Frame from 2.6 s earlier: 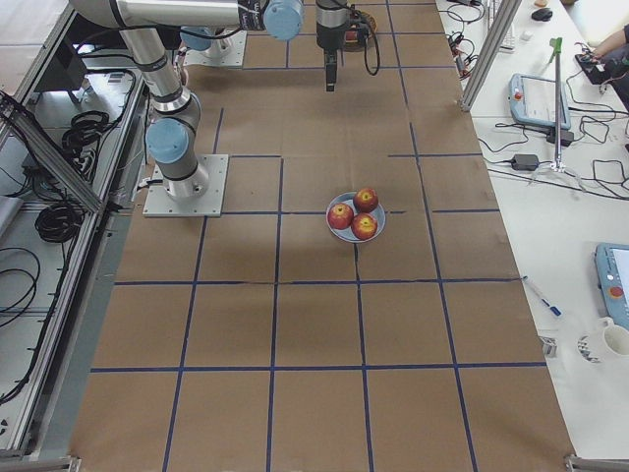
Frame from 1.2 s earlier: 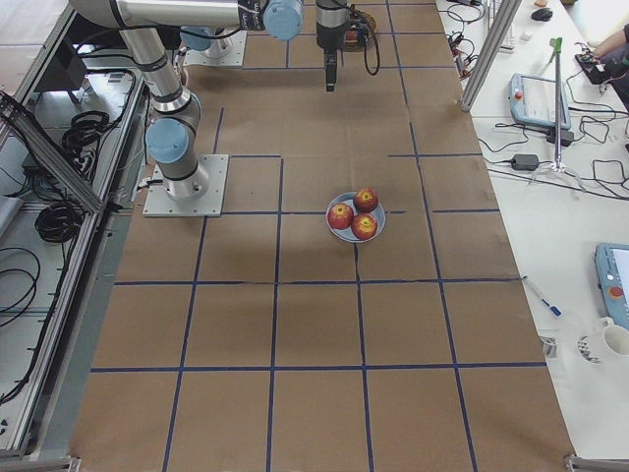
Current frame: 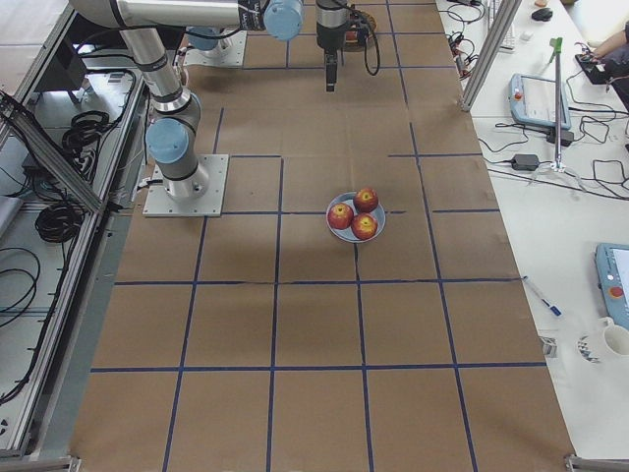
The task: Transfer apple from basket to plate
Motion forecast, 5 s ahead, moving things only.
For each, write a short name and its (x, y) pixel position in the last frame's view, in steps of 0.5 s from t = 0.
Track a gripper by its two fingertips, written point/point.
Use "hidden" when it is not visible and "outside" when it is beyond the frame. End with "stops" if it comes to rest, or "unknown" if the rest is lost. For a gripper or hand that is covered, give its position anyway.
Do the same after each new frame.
red-yellow apple: hidden hidden hidden hidden hidden hidden hidden (343, 72) (342, 90) (340, 101) (340, 102)
robot's left gripper: outside/(330, 12) (348, 8)/(342, 20) (352, 18)/(345, 30) (350, 26)/(344, 37) (351, 27)/(347, 34) (354, 20)/(351, 28) (347, 43)/(346, 52) (342, 72)/(342, 81) (342, 90)/(342, 99) (341, 97)/(340, 107) (342, 94)/(341, 107)

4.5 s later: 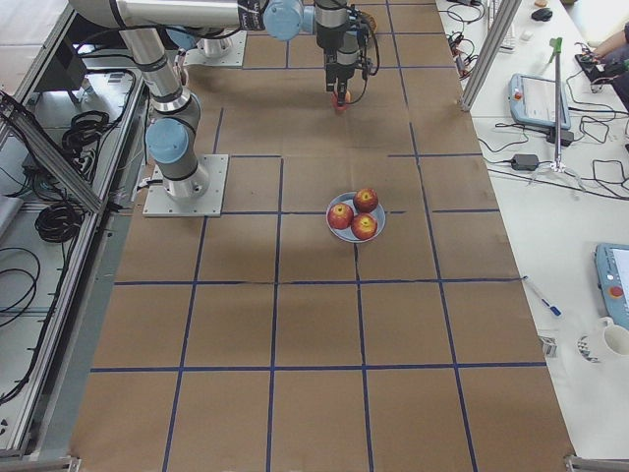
robot's left gripper: (341, 97)/(340, 107) (342, 93)/(341, 107) (344, 53)/(343, 67) outside/(330, 8) outside stops
robot's right gripper: (330, 71)/(330, 90) (330, 71)/(330, 90) (330, 71)/(330, 90) (336, 73)/(336, 92) (346, 65)/(345, 82) (351, 68)/(349, 84) (350, 81)/(348, 96) (344, 93)/(342, 107) (343, 100)/(341, 114) (346, 98)/(345, 107) (356, 91)/(354, 101)

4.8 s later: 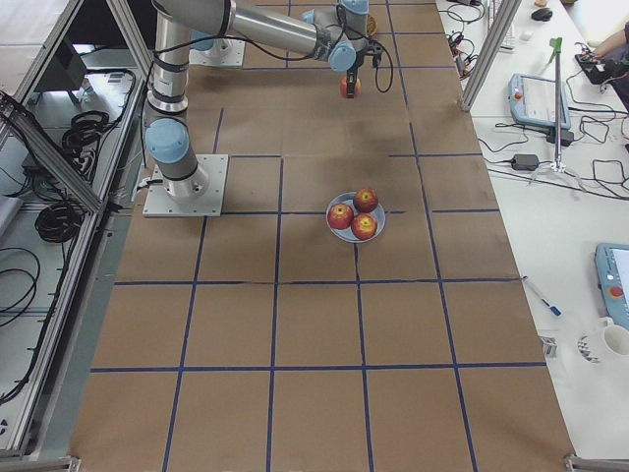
red-yellow apple: (350, 87) (352, 121) (355, 156) (357, 184) (358, 195) (359, 203) stops
robot's right gripper: (351, 89)/(350, 99) (361, 103)/(361, 114) (362, 149)/(364, 162) (355, 189)/(359, 203) (355, 199)/(359, 213) (359, 199)/(363, 215) (369, 179)/(376, 202) (357, 128)/(360, 150) (332, 82)/(333, 102) (329, 76)/(330, 95) (329, 76)/(331, 94)

